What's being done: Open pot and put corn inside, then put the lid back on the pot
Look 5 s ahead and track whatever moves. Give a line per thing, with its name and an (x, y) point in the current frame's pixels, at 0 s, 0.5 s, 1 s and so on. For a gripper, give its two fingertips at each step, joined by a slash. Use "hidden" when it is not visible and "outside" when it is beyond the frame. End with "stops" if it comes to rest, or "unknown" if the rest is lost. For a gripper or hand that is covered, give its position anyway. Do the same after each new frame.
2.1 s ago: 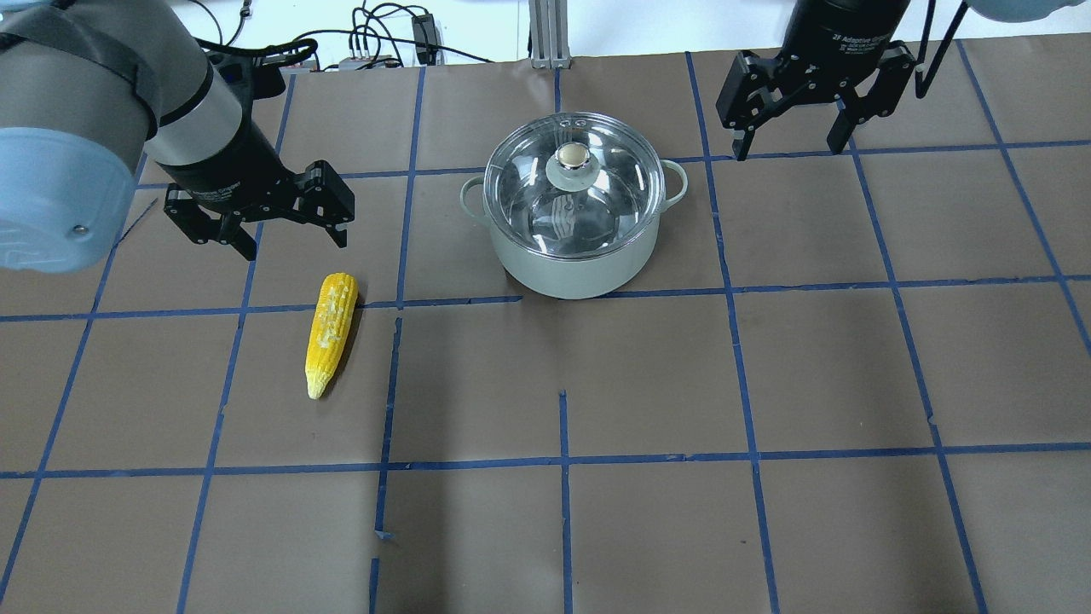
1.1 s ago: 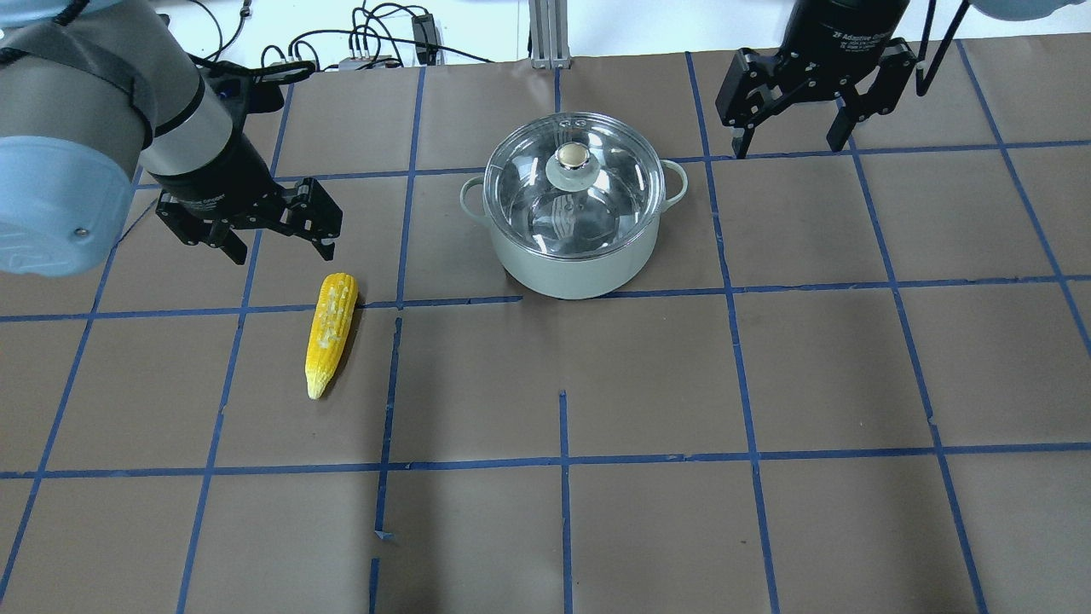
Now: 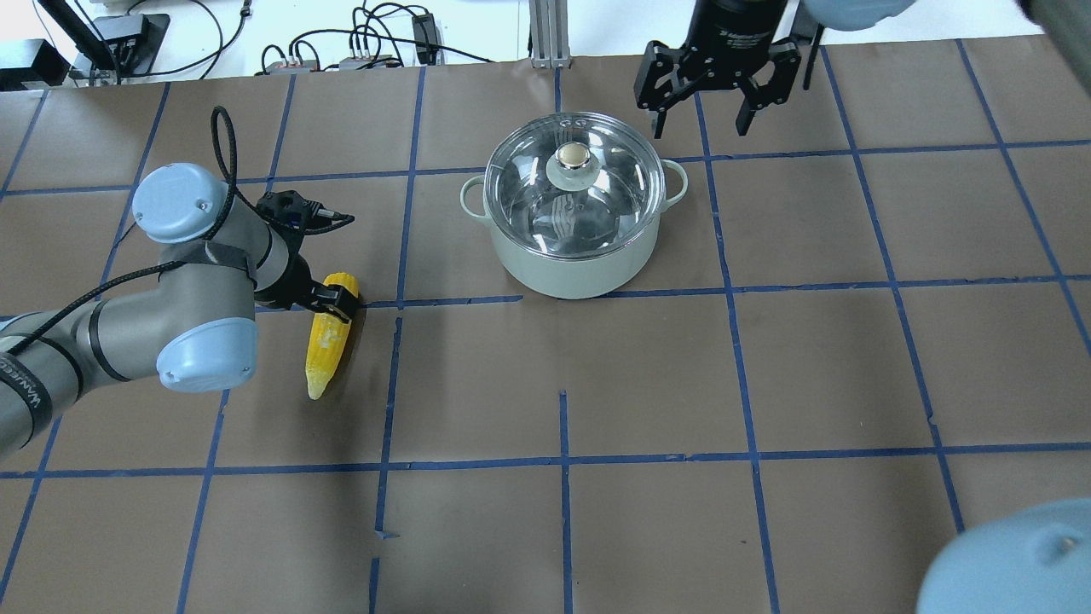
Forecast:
yellow corn cob: (331, 333) (331, 333) (306, 319) (278, 304) (251, 289) (212, 259) (220, 256) (251, 253) (391, 234) (501, 211) (550, 180)
glass pot lid: (575, 182) (575, 182) (575, 182) (575, 182) (575, 182) (575, 182) (577, 175) (600, 154) (718, 123) (765, 124) (772, 124)
robot's left gripper: (290, 302)/(345, 315) (297, 308)/(348, 321) (304, 309)/(350, 320) (312, 305)/(331, 308) (253, 264)/(262, 265) (207, 228)/(215, 229) (213, 224)/(221, 226) (258, 221)/(266, 221) (382, 199)/(390, 199) (495, 178)/(502, 178) (539, 147)/(546, 147)
robot's right gripper: (660, 133)/(737, 131) (579, 133)/(652, 134) (540, 158)/(608, 159) (548, 161)/(615, 161) (546, 161)/(611, 162) (556, 164)/(600, 164) (560, 152)/(596, 153) (609, 116)/(647, 115) (710, 95)/(748, 93) (753, 101)/(789, 98) (758, 101)/(794, 97)

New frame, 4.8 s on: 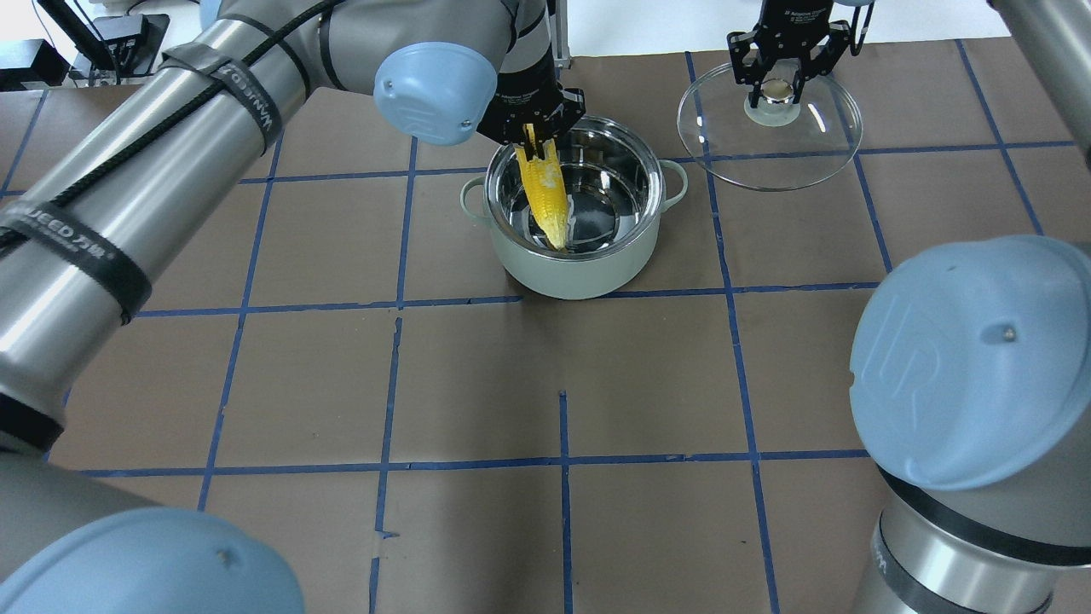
yellow corn cob: (544, 186) (561, 170) (561, 197) stops
glass pot lid: (771, 125) (774, 123) (771, 123) (757, 113) (671, 127) (598, 155) (577, 171) (578, 177) stops
robot's left gripper: (528, 155)/(535, 154) (548, 140)/(554, 139) (538, 149)/(567, 145) (497, 141)/(563, 137) (357, 122)/(429, 126) (275, 168)/(354, 171) (236, 207)/(319, 210) (247, 230)/(327, 234) (239, 226)/(322, 227) (247, 235)/(331, 233) (243, 248)/(329, 240)
robot's right gripper: (755, 102)/(792, 99) (759, 100)/(796, 96) (757, 99)/(793, 95) (753, 88)/(790, 83) (653, 101)/(690, 96) (571, 132)/(607, 129) (553, 147)/(590, 147) (563, 156)/(599, 156) stops

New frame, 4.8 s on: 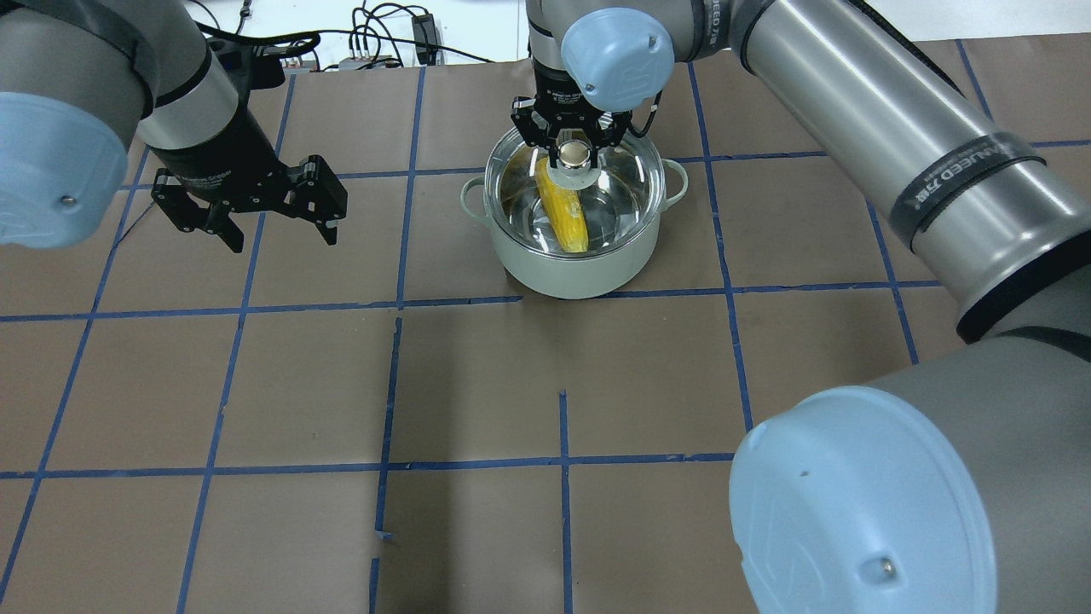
robot's right gripper: (559, 162)/(594, 163) (551, 159)/(602, 160) (579, 124)/(648, 125) (690, 119)/(772, 115) (740, 139)/(832, 135) (735, 152)/(825, 151) (734, 165)/(822, 164) (736, 159)/(825, 158) (722, 179)/(809, 178) (715, 193)/(803, 188) (709, 163)/(790, 154)

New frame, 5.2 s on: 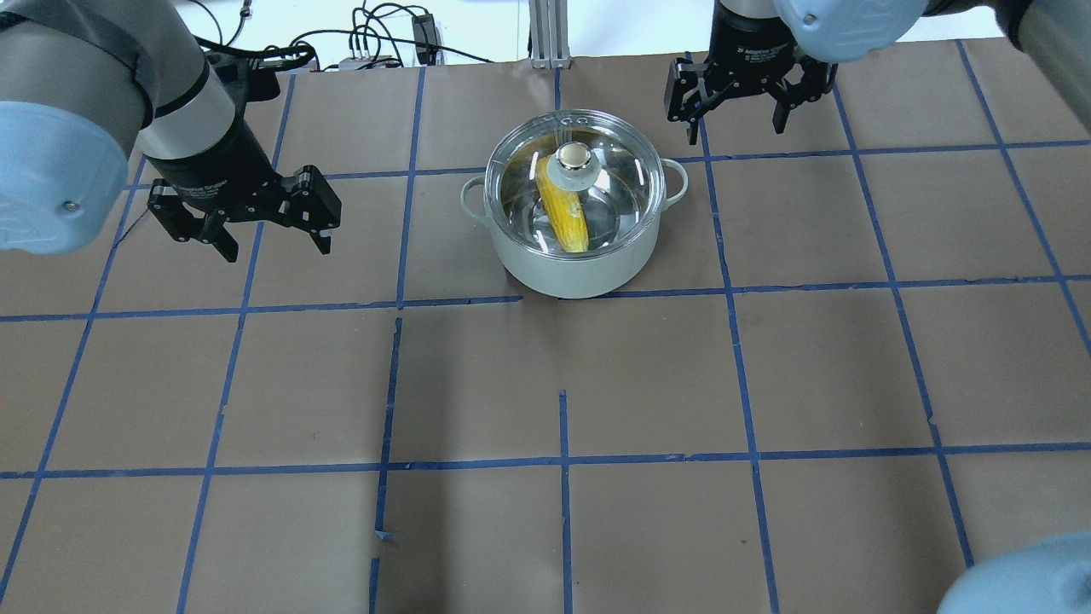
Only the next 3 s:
robot's right gripper: (696, 142)/(775, 131) (687, 132)/(764, 122) (684, 127)/(763, 117) (676, 131)/(760, 122) (686, 125)/(774, 115) (699, 135)/(789, 126) (687, 128)/(773, 120)

